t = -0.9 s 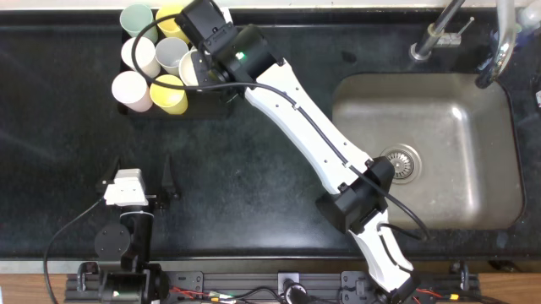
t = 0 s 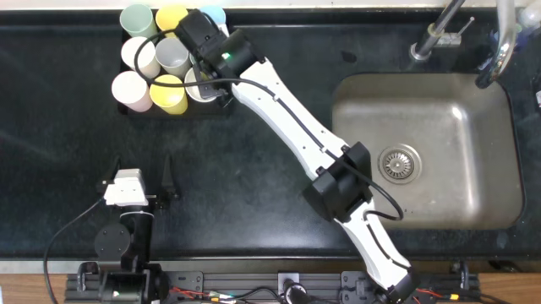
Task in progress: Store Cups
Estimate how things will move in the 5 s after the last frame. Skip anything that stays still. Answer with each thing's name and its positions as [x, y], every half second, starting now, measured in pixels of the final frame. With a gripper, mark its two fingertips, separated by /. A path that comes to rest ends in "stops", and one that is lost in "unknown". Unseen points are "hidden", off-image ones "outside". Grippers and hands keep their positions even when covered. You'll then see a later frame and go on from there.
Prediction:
white cup: [204, 86] [205, 90] [206, 95] [207, 98] [207, 102] [206, 101] stops
robot's right gripper: [225, 82]/[225, 81] [225, 86]/[225, 86] [227, 90]/[228, 90] [228, 93]/[229, 93] [229, 99]/[229, 99] [220, 100]/[237, 94] [211, 105]/[249, 91] [223, 90]/[264, 76] [297, 32]/[355, 31] [390, 71]/[443, 87] [420, 130]/[469, 151]

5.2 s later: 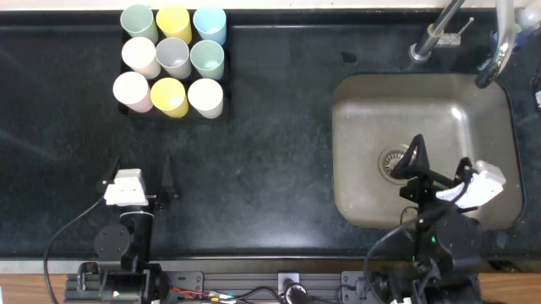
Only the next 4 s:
robot's right gripper: [421, 140]/[467, 161] [454, 127]/[498, 145] [425, 133]/[465, 148] [435, 141]/[473, 160] [434, 145]/[472, 166] [425, 148]/[463, 170] [388, 150]/[435, 156] [379, 153]/[427, 153] [378, 153]/[427, 153]

